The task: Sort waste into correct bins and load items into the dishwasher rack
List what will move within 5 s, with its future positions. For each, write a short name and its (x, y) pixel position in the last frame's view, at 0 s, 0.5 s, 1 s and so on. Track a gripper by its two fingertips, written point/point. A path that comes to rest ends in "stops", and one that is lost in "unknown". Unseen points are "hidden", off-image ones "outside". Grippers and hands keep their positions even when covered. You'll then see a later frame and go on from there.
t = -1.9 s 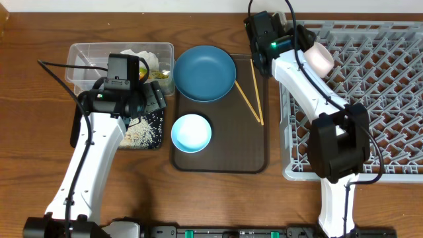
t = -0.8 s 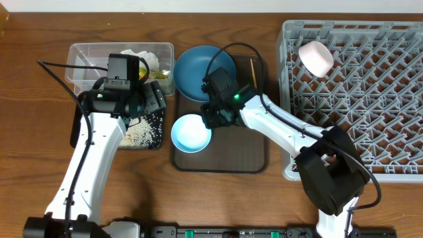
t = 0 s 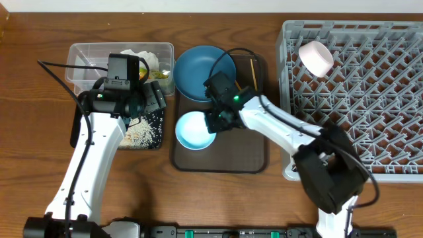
small light blue bowl: (196, 130) (272, 66) (371, 50) (361, 75) (341, 85) (350, 89) (348, 93) (348, 88) (341, 90) (336, 92) (334, 93)
robot's right gripper: (214, 124)/(214, 124) (300, 68)/(300, 68) (381, 67)/(381, 67) (363, 66)/(363, 66) (342, 74)/(342, 74) (349, 77)/(349, 77) (346, 80)/(346, 80) (349, 76)/(349, 76) (352, 78)/(352, 78) (320, 89)/(332, 69) (291, 72)/(317, 53)

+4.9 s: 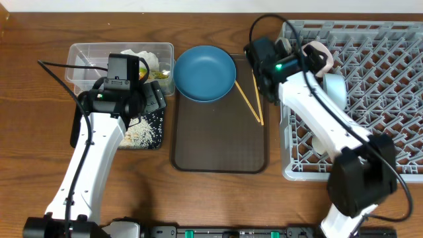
dark blue plate: (204, 73) (204, 73) (204, 73) (204, 73) (204, 73) (204, 73) (204, 73) (207, 75) (209, 82) (245, 58) (300, 32)
robot's right gripper: (301, 78)/(323, 57) (266, 53)/(296, 42) (257, 55)/(284, 50) (259, 57)/(286, 52) (257, 58)/(283, 54) (241, 57)/(264, 54) (228, 70)/(242, 70) (233, 81)/(238, 81) (240, 83)/(240, 83) (254, 50)/(254, 50) (377, 20)/(377, 20)

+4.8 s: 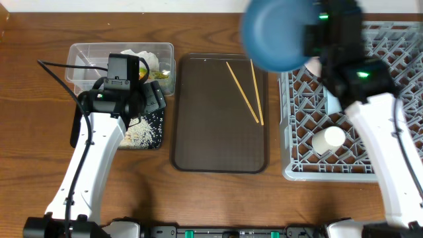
dark blue plate: (282, 30) (327, 33) (373, 36) (408, 38) (397, 37) (385, 40) (373, 45) stops
robot's right gripper: (328, 23)/(328, 23) outside outside outside (412, 21)/(412, 21) (394, 23)/(397, 20) (378, 33)/(399, 21) (359, 18)/(398, 3) (296, 22)/(331, 9) (243, 47)/(276, 36) (231, 67)/(263, 58)

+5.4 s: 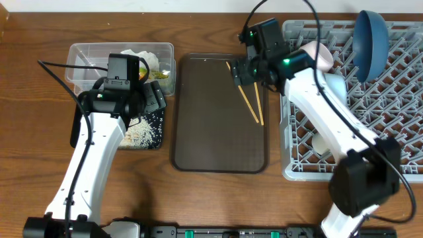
small light blue bowl: (334, 93) (334, 93) (334, 93) (334, 93) (334, 93) (334, 93) (331, 93) (322, 94) (313, 94) (310, 95) (310, 95)
wooden chopstick: (242, 92) (241, 93) (239, 94) (244, 99) (280, 52) (350, 60) (357, 75) (353, 87) (350, 98) (348, 103) (348, 103)
robot's right gripper: (232, 72)/(256, 65) (236, 89)/(248, 85) (241, 98)/(242, 98) (246, 102)/(246, 102) (284, 49)/(284, 49) (359, 58)/(359, 58) (354, 78)/(354, 78) (341, 78)/(360, 75) (300, 64)/(319, 58) (263, 70)/(277, 65) (252, 90)/(261, 88)

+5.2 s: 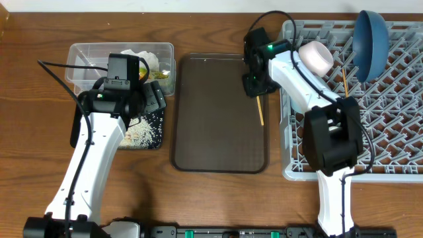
wooden chopstick: (257, 92) (257, 92) (258, 89) (309, 61) (363, 81) (352, 84) (340, 87) (336, 88) stops
robot's right gripper: (252, 94)/(261, 92) (258, 98)/(258, 98) (260, 88)/(260, 88) (339, 62)/(339, 62) (361, 81)/(367, 80) (344, 79)/(371, 78) (317, 72)/(360, 67) (326, 81)/(371, 84) (370, 87)/outside (321, 117)/(360, 119) (312, 134)/(347, 135)

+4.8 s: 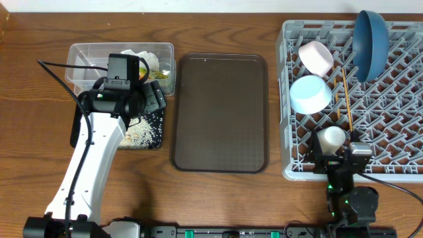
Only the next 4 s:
robot's left gripper: (132, 102)/(160, 93) (132, 102)/(160, 93) (132, 105)/(160, 97) (119, 84)/(151, 78) (99, 104)/(134, 100) (110, 129)/(142, 128) (115, 134)/(147, 135) stops

